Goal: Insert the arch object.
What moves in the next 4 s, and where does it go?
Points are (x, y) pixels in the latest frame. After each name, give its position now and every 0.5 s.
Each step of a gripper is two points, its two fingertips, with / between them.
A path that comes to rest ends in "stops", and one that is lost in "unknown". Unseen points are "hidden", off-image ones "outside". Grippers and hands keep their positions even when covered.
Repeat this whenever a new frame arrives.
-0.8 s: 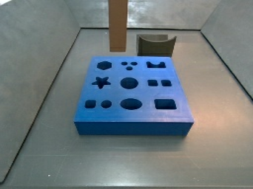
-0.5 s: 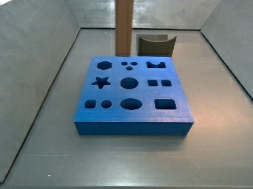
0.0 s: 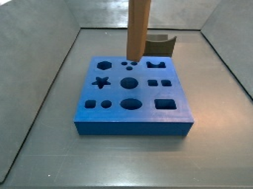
brown arch-shaped peg: (138, 22) (142, 21) (148, 22) (153, 24) (160, 30) (166, 35) (158, 43) (155, 51) (153, 58)
blue block with shaped holes: (133, 94) (133, 94) (133, 94) (133, 94) (133, 94) (133, 94) (130, 95) (129, 96) (127, 98)
gripper: outside outside outside (161, 5)/outside (166, 21)/(163, 15) (171, 23)/(168, 16) (162, 30)/(159, 23) (160, 39)/(157, 32) (158, 47)/(155, 40)

